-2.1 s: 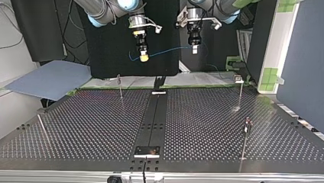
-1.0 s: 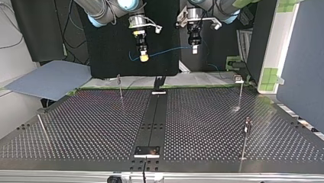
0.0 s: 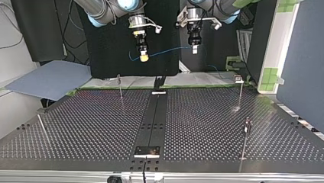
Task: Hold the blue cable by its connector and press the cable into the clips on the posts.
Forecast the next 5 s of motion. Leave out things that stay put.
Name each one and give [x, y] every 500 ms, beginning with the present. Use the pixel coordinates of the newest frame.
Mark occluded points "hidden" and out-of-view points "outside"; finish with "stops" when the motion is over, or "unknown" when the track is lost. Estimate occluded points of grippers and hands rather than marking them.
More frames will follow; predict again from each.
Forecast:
blue cable: [185, 48] [185, 48] [185, 48] [185, 48] [185, 48] [187, 47] [188, 44] [188, 41] [190, 42] [191, 50] [192, 59]
robot's left gripper: [195, 53] [195, 53] [195, 53] [195, 53] [195, 53] [195, 53] [196, 49] [197, 46] [200, 47] [207, 52] [211, 62]
robot's right gripper: [145, 58] [145, 58] [145, 58] [145, 58] [145, 58] [149, 52] [149, 51] [149, 51] [153, 55] [152, 65] [151, 78]

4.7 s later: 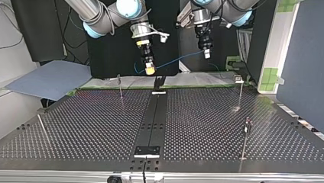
blue cable: [191, 54] [193, 62] [196, 68] [201, 74] [210, 88] [220, 98] [229, 105] [227, 108] [226, 113] [225, 114] [222, 117]
robot's left gripper: [208, 57] [215, 64] [226, 72] [235, 76] [247, 89] [266, 109] [283, 121] [274, 125] [278, 129] [274, 131] [273, 137]
robot's right gripper: [151, 70] [148, 80] [149, 82] [154, 92] [159, 98] [166, 105] [169, 107] [172, 111] [170, 114] [166, 117] [158, 120]

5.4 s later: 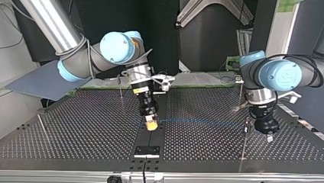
robot's left gripper: [271, 140] [274, 141] [272, 145] [271, 144] [270, 139] [259, 128] [256, 114] [262, 112] [252, 111] stops
robot's right gripper: [154, 123] [147, 130] [145, 137] stops

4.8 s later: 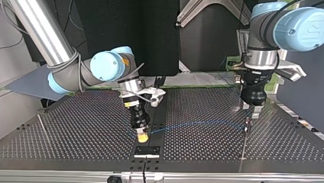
blue cable: [214, 121] [214, 121] [214, 122] [214, 122] [214, 124] [213, 124] [212, 125] stops
robot's left gripper: [251, 112] [251, 112] [243, 115] [226, 123] [217, 116] [223, 121] [223, 116] [228, 122] [229, 132] [226, 138] [228, 140]

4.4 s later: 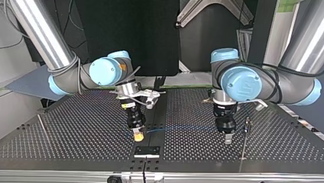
blue cable: [213, 128] [213, 128] [213, 127] [212, 123] [211, 112] [210, 104] [208, 95] [207, 93] [203, 93] [198, 93] [196, 93]
robot's left gripper: [226, 138] [227, 139] [227, 141] [220, 133] [209, 118] [197, 100] [189, 87] [179, 82] [172, 77] [160, 74] [151, 71]
robot's right gripper: [141, 134] [141, 134] [142, 133] [139, 123] [137, 109] [138, 100] [130, 91] [125, 77] [117, 63] [109, 55] [108, 53]

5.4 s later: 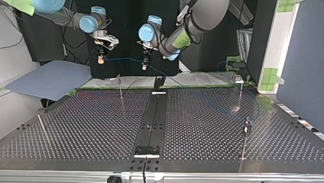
blue cable: [194, 93] [193, 92] [192, 92] [190, 91] [189, 91] [188, 91] [186, 90] [186, 91] [185, 92] [184, 95] [183, 98]
robot's left gripper: [145, 69] [141, 65] [142, 66] [139, 67] [137, 71] [137, 74] [134, 79] [134, 80] [135, 82] [135, 85] [138, 90]
robot's right gripper: [103, 60] [105, 62] [103, 63] [98, 68] [96, 70] [94, 74] [92, 77] [91, 79] [90, 79] [88, 81] [86, 84]

